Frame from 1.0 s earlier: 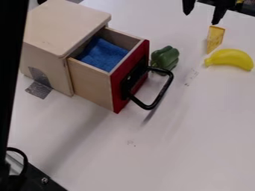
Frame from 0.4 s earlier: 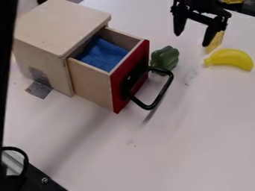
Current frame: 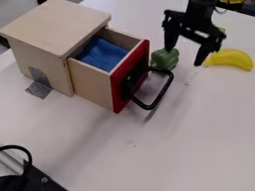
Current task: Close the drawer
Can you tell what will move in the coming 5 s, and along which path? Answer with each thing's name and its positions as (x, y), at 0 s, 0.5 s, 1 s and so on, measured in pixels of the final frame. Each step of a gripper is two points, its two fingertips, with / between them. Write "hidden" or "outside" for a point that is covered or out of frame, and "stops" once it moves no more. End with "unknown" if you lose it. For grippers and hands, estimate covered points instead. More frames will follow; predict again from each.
red-fronted wooden drawer with black handle: (112, 68) (112, 68) (112, 68) (112, 68) (104, 64) (85, 56) (78, 52) (75, 51) (74, 50) (72, 50) (69, 49)
black robot gripper: (168, 51)/(196, 66) (161, 71)/(189, 86) (153, 92)/(181, 106) (153, 101)/(171, 110) (147, 97)/(156, 100) (127, 85)/(136, 88) (120, 81)/(128, 84) (117, 79)/(125, 82) (116, 79)/(124, 82) (107, 75)/(124, 77) (92, 69)/(124, 69)

